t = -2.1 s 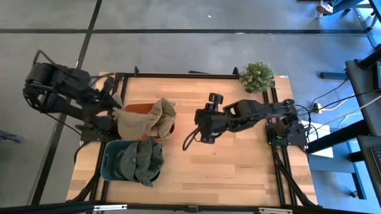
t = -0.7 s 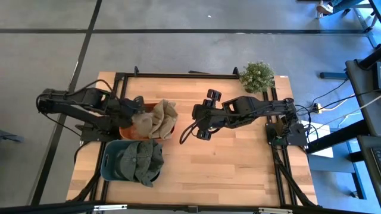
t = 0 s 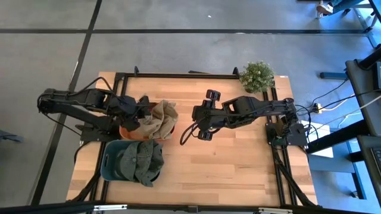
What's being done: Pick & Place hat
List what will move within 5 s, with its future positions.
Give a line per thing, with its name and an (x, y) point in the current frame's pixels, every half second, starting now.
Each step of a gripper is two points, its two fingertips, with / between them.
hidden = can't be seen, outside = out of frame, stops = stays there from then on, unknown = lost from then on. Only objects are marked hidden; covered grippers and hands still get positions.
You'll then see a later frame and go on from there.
beige fabric hat: (155, 120) (155, 120) (150, 119) (146, 119) (145, 119) (145, 119) (145, 119) (145, 119) (145, 119) (145, 119) (151, 119)
robot's left gripper: (151, 115)/(149, 117) (149, 110)/(145, 116) (139, 102)/(138, 111) (132, 114)/(133, 120) (114, 114)/(119, 117) (115, 118)/(121, 120) (116, 109)/(121, 112) (114, 113)/(120, 117) (115, 116)/(120, 120) (115, 116)/(120, 119) (126, 119)/(126, 119)

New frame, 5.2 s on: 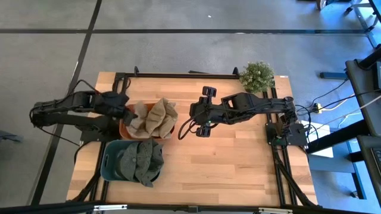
beige fabric hat: (153, 119) (157, 118) (161, 118) stops
robot's left gripper: (137, 117)/(137, 117) (150, 111)/(151, 111) (158, 110)/(158, 110) (157, 107)/(160, 110) (160, 108)/(162, 113) (155, 120)/(153, 126) (145, 117)/(144, 123) (148, 127)/(146, 132) (147, 123)/(145, 129) (149, 123)/(147, 128) (150, 119)/(149, 124)
robot's right gripper: (192, 114)/(193, 105) (192, 114)/(194, 106) (192, 114)/(194, 106) (192, 114)/(194, 106) (194, 121)/(196, 112) (179, 144)/(180, 135) (210, 144)/(208, 136) (222, 133)/(222, 126) (228, 129)/(227, 123) (231, 127)/(229, 120) (236, 126)/(234, 119)

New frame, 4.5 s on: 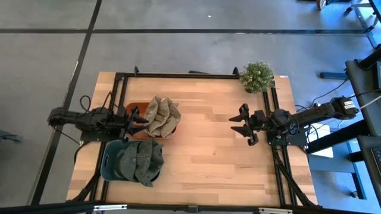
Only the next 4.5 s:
robot's right gripper: (231, 127)/(229, 120) (236, 126)/(234, 119) (236, 122)/(235, 116) (237, 126)/(237, 119) stops

